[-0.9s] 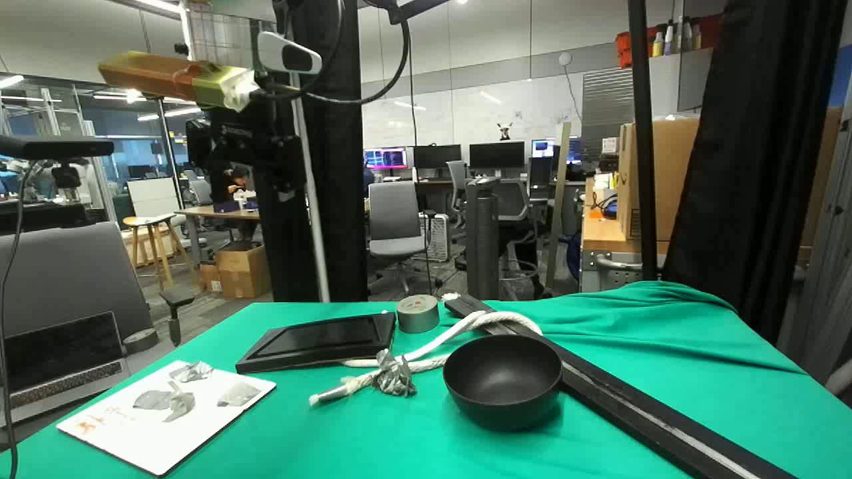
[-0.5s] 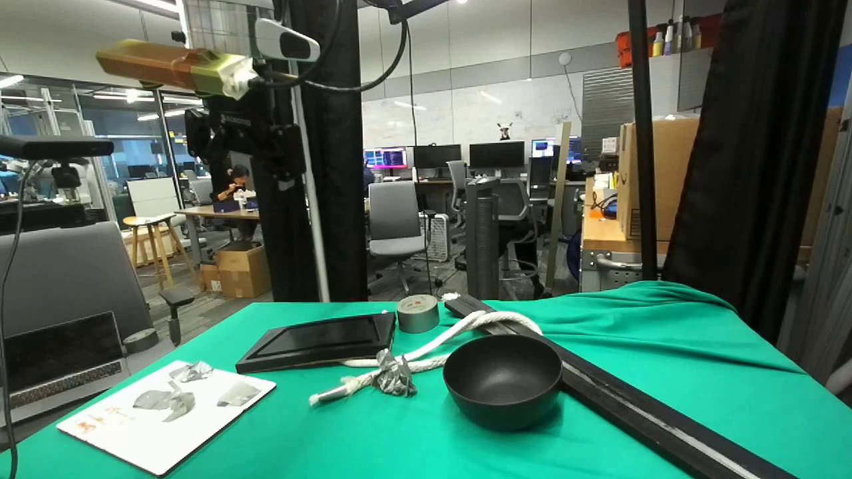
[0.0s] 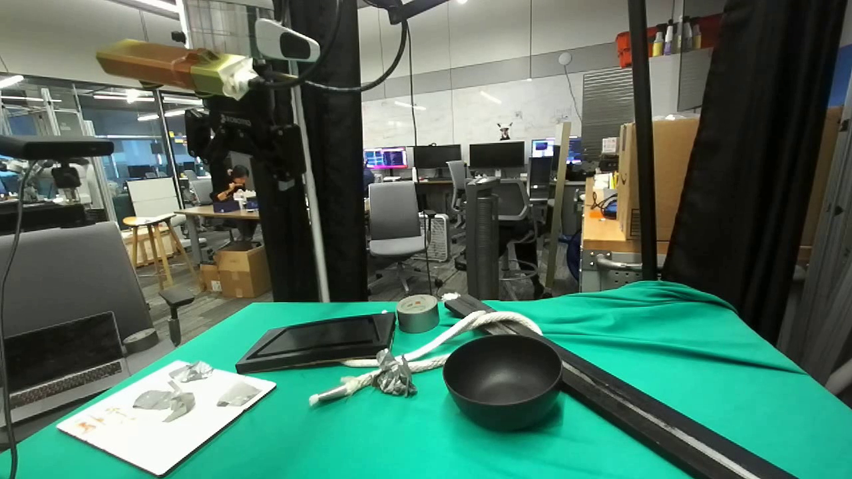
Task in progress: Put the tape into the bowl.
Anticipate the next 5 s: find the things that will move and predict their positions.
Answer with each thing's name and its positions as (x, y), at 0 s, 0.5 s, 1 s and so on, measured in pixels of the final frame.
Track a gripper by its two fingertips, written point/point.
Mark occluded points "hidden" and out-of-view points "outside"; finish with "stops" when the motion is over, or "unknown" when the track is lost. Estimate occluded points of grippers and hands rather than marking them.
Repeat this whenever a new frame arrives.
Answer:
gripper: (282, 204)/(227, 192) (285, 211)/(229, 198) (298, 208)/(246, 196) (330, 194)/(283, 183) (364, 172)/(332, 160) (381, 188)/(361, 175) (380, 220)/(365, 206) (409, 233)/(393, 219) (424, 258)/(408, 244) (422, 284)/(407, 269) (428, 306)/(412, 289)

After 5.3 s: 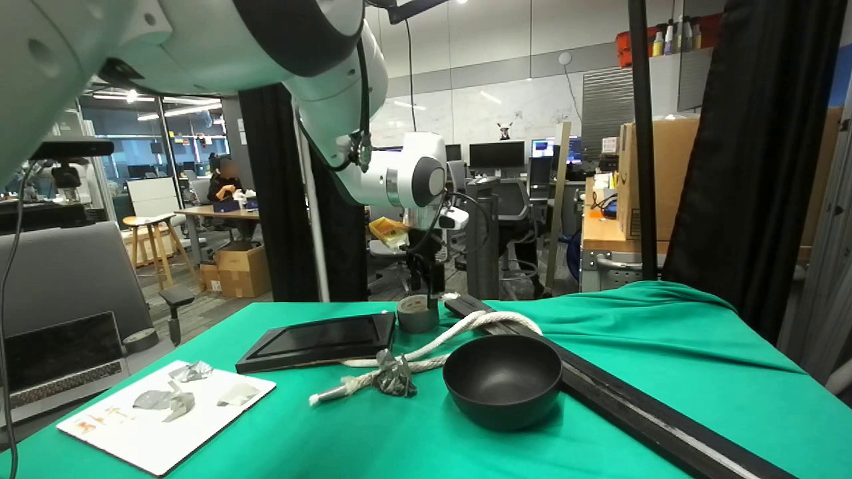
grey duct tape roll: (418, 314) (418, 314) (417, 314) (416, 314) (414, 305) (410, 270) (425, 282) (441, 298) (457, 313) (471, 327) (487, 339)
gripper: (433, 307)/(417, 291) (432, 319)/(416, 303) (430, 324)/(416, 310) (424, 323)/(420, 318) (423, 320)/(421, 317) (419, 279)/(416, 276) (434, 250)/(431, 248) (456, 289)/(453, 286) (468, 324)/(465, 320) (483, 340)/(479, 336) (501, 354)/(495, 347)

